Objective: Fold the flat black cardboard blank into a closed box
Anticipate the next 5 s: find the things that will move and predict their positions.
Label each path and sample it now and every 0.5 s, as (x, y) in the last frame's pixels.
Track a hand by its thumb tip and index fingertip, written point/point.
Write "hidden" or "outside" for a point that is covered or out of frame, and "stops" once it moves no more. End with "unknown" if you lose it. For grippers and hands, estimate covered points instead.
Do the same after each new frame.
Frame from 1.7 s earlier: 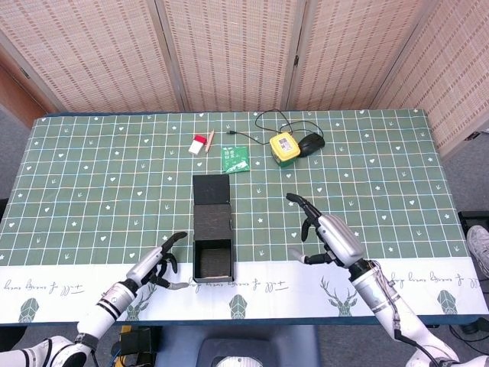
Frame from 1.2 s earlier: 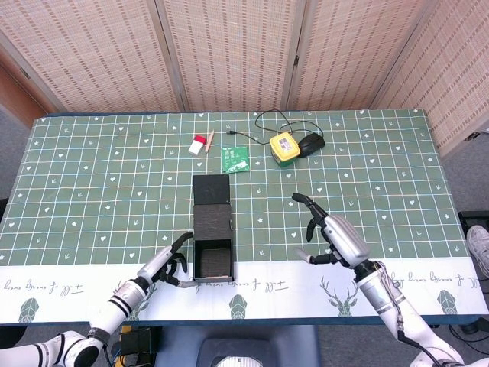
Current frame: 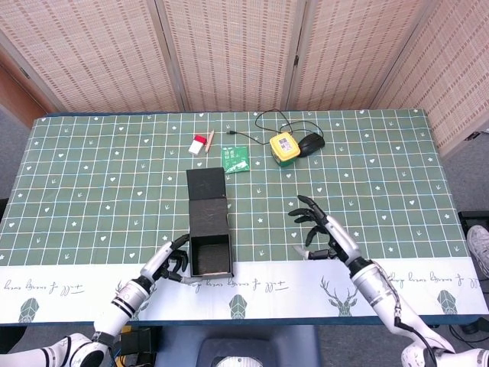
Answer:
black cardboard box: (209, 225) (214, 219) (216, 220) (217, 227) (212, 241) (211, 248) (209, 253) (209, 256) (209, 261) (211, 261) (215, 262)
left robot hand: (201, 279)/(191, 236) (204, 276)/(195, 230) (208, 276)/(198, 229) (209, 275)/(199, 229) (203, 273)/(193, 228) (203, 274)/(196, 229) stops
right robot hand: (294, 247)/(297, 196) (266, 240)/(266, 195) (244, 236)/(243, 194) (231, 243)/(230, 197) (233, 264)/(219, 206) (235, 275)/(214, 216) (239, 287)/(211, 230) (248, 294)/(213, 240) (251, 296)/(210, 245) (239, 290)/(205, 245) (225, 284)/(193, 240)

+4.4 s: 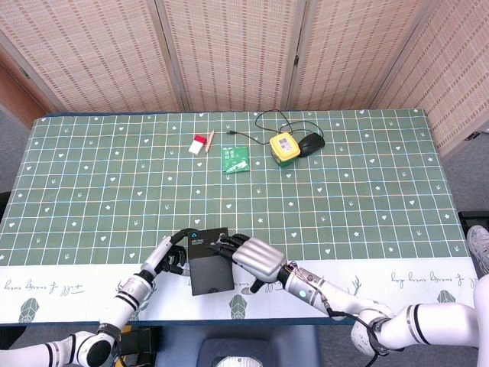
black cardboard box: (210, 261) (214, 262) (213, 262) (208, 260) (208, 262) (217, 268) (219, 269) (221, 270) (221, 268) (223, 263) (225, 256)
left robot hand: (202, 274)/(196, 230) (204, 276)/(198, 227) (196, 271)/(190, 222) (181, 255)/(170, 207) (188, 274)/(184, 225) (201, 288)/(202, 235) (203, 290)/(204, 236) (203, 289)/(203, 235) (200, 280)/(196, 229) (182, 265)/(174, 213) (175, 257)/(164, 206)
right robot hand: (241, 291)/(208, 246) (228, 285)/(196, 241) (231, 282)/(198, 243) (232, 280)/(202, 246) (231, 278)/(203, 242) (236, 280)/(207, 242) (240, 282)/(210, 241) (242, 282)/(216, 239) (233, 280)/(213, 241) (235, 281)/(212, 248) (241, 273)/(220, 247)

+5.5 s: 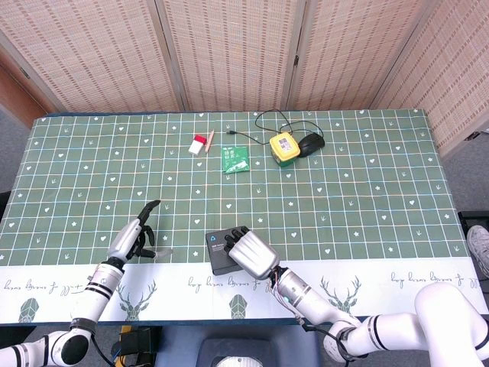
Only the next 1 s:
left robot hand: (172, 251)/(160, 201) (172, 251)/(160, 200) (157, 243)/(145, 191)
right robot hand: (243, 268)/(225, 248) (243, 268)/(224, 248) (258, 251)/(241, 226)

